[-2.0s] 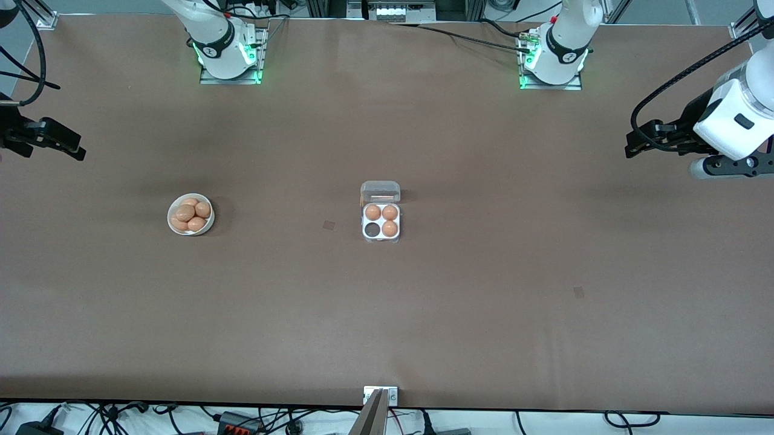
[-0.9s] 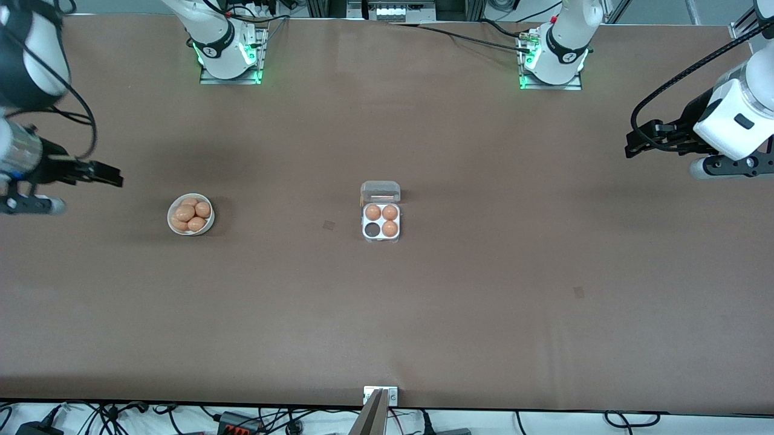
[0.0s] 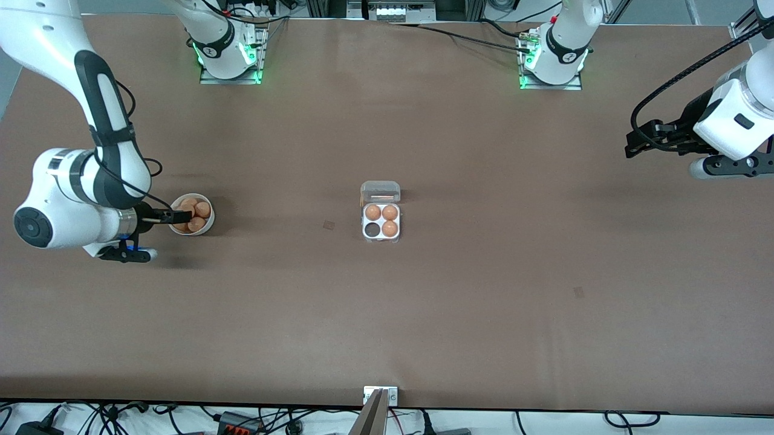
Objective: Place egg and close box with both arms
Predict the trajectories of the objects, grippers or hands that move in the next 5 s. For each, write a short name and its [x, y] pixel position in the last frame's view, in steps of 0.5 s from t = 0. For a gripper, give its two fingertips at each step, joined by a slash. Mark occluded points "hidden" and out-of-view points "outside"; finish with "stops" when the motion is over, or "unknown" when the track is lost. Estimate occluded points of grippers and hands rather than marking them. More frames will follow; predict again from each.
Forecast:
brown egg: [184, 213] [184, 213] [184, 213] [182, 214] [180, 220] [247, 228] [321, 235] [358, 232] [371, 229] stops
robot's right gripper: [156, 212]/[188, 214] [164, 212]/[193, 215] [171, 211]/[192, 214] [174, 213]/[189, 215] [166, 222]/[181, 223] [237, 237]/[254, 233] [312, 237]/[329, 235] [354, 233]/[370, 233] [359, 229]/[375, 229] [360, 230]/[378, 229] [346, 234]/[380, 233]

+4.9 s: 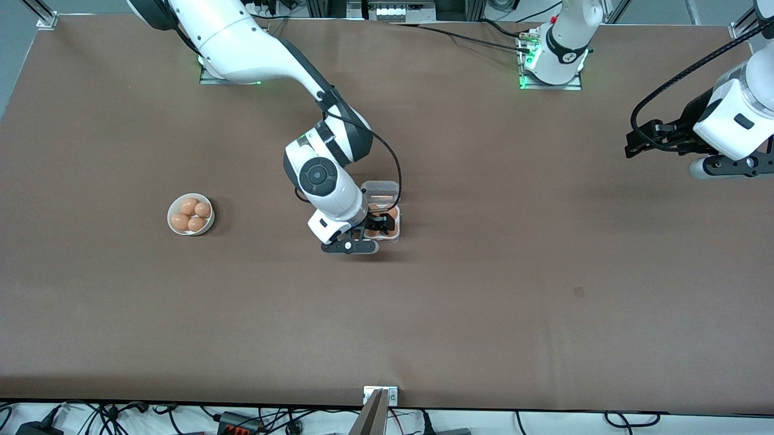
robot's left gripper: [628, 153]/[676, 151] [626, 154]/[674, 152] [626, 154]/[666, 153] [640, 152]/[643, 152] [630, 146]/[631, 146] [577, 135]/[577, 135] [509, 145]/[510, 146] [446, 161]/[446, 161] [412, 163]/[412, 163] [392, 154]/[392, 154] [389, 171]/[389, 171]
robot's right gripper: [352, 233]/[384, 232] [310, 220]/[348, 220] [222, 208]/[266, 216] [112, 218]/[157, 228] [24, 191]/[73, 197] [37, 179]/[85, 184] [36, 158]/[85, 163] [38, 159]/[87, 163] [42, 163]/[91, 167] [38, 163]/[87, 165] [44, 157]/[92, 159]

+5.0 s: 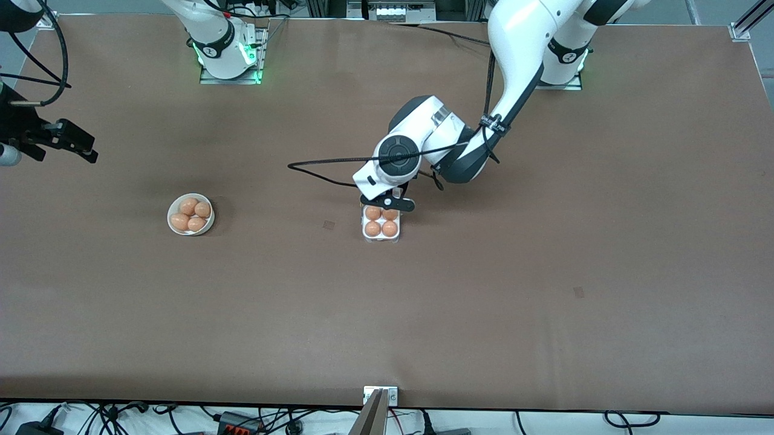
robot's left gripper: [389, 172]/[389, 172] [388, 176]/[388, 176] [384, 186]/[384, 186] [381, 200]/[381, 200] [377, 216]/[378, 216] [377, 217]/[377, 217] [401, 216]/[401, 216] [442, 216]/[443, 216] [508, 208]/[510, 208] [574, 174]/[574, 174] [604, 145]/[607, 145]
robot's right gripper: [44, 157]/[92, 159] [41, 149]/[90, 152] [40, 144]/[89, 147] stops

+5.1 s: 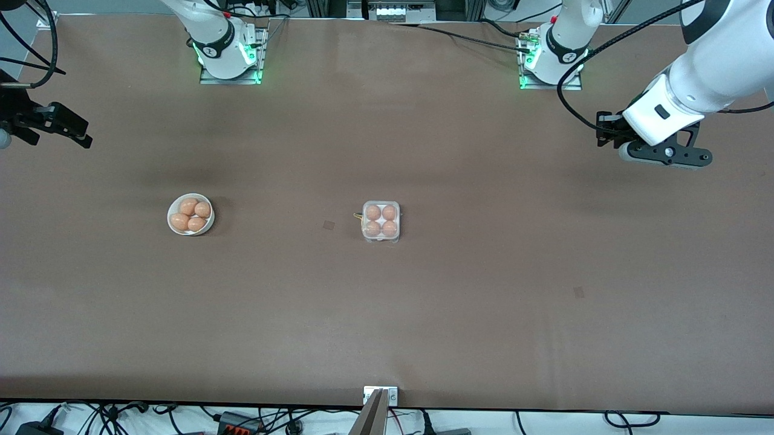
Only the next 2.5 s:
robot's left gripper: [600, 143]/[613, 145] [619, 140]/[662, 147] [628, 146]/[675, 154] [646, 155]/[700, 161] [644, 147]/[695, 152] [646, 141]/[697, 144]

